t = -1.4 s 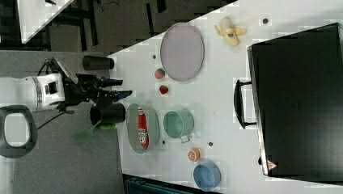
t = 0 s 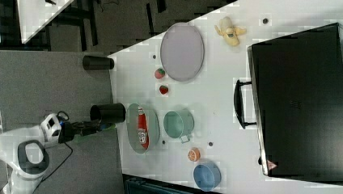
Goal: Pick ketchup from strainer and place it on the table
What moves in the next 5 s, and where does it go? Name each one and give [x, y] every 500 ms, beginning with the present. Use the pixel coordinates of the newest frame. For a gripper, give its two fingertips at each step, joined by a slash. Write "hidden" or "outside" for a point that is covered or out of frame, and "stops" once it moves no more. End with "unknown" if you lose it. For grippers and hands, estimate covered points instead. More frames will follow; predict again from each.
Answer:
red ketchup bottle: [143, 129] [143, 129] [143, 129] [143, 129] [143, 129] [136, 129] [125, 117] [112, 103] [130, 90] [165, 78] [183, 89]
black robot gripper: [114, 125]/[109, 121] [117, 134]/[113, 132] [125, 136]/[122, 135] [136, 136]/[133, 135] [146, 137]/[144, 135] [142, 139]/[138, 137] [130, 128]/[125, 126] [118, 115]/[111, 112] [135, 105]/[127, 100] [170, 95]/[160, 89] [186, 103]/[177, 98]

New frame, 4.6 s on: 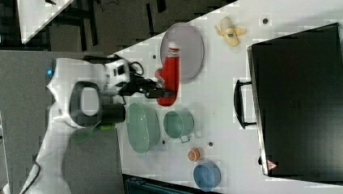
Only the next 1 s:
red ketchup bottle: [169, 77] [185, 91] [201, 104]
black robot gripper: [174, 94]/[163, 88] [188, 104]/[179, 99] [201, 113]/[195, 110]

